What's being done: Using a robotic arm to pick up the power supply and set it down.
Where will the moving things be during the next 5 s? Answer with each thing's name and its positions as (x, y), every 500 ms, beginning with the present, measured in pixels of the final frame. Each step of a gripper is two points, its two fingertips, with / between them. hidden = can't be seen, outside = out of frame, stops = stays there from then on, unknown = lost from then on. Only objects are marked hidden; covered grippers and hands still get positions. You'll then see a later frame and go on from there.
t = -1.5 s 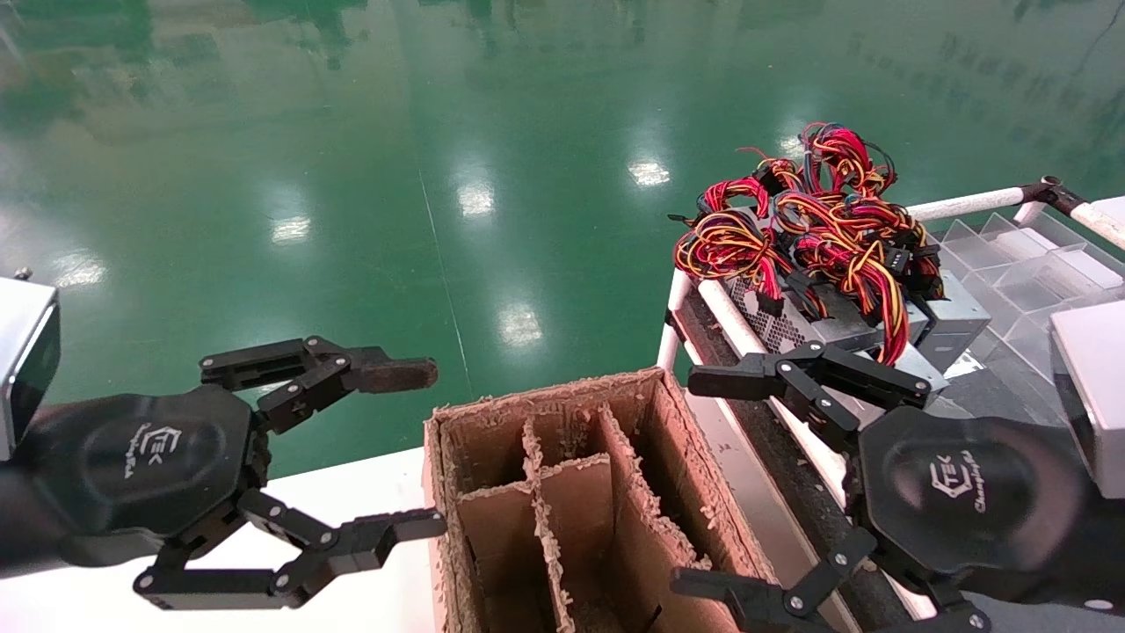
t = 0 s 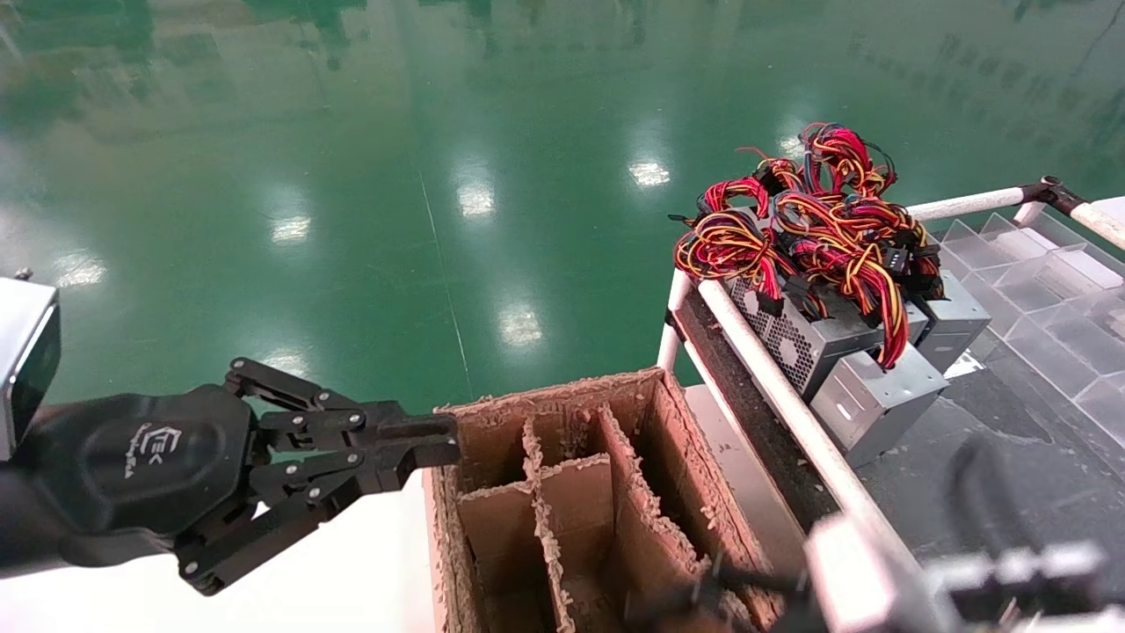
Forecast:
grey power supply with cable bundle: hidden hidden hidden hidden hidden hidden (760, 537) (916, 473) (1030, 477) (1044, 498) (1030, 477)
robot's left gripper: (460, 445)/(460, 432) (458, 466)/(456, 413) (443, 510)/(442, 380) (425, 539)/(428, 362) stops
robot's right gripper: outside outside outside outside outside (644, 611)/(644, 596) (773, 428)/(775, 413) (984, 288)/(988, 273) outside outside (1112, 336)/(1119, 326)

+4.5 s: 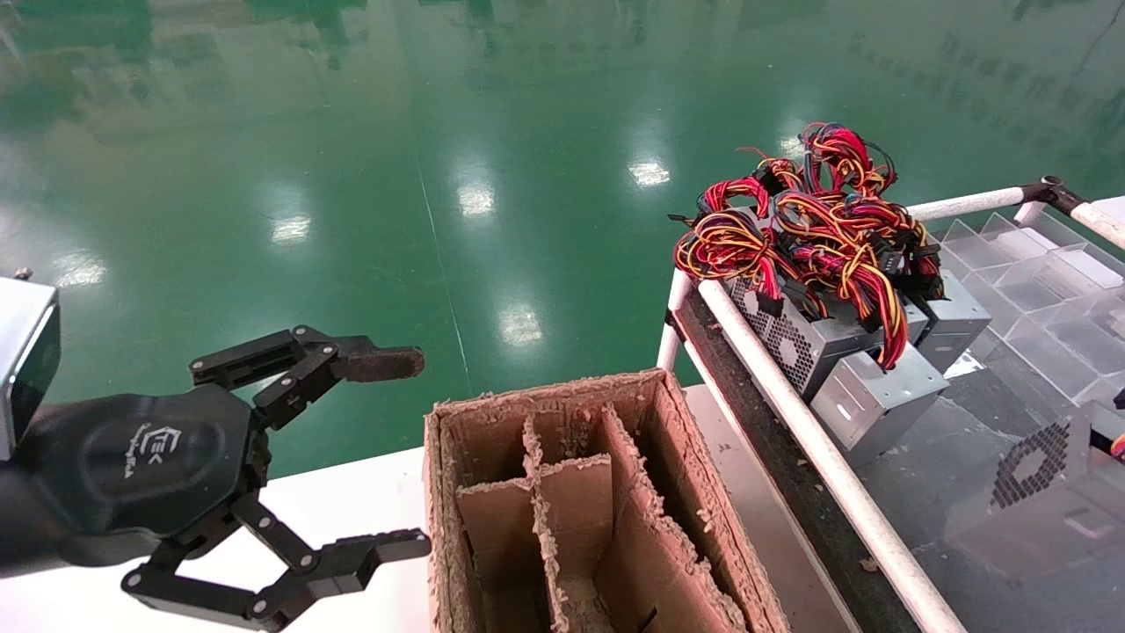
grey power supply with cable bundle: (1044, 498) (1030, 477) (996, 437) (961, 398) (937, 378) stops
robot's right gripper: outside (1112, 336)/(1119, 326) (1032, 299)/(1038, 290) (968, 264)/(972, 256) (941, 260)/(944, 251) (948, 251)/(956, 232) (982, 106)/(1021, 54) (911, 170)/(956, 90) (826, 274)/(860, 179) (749, 398)/(770, 285) (683, 562)/(693, 407)

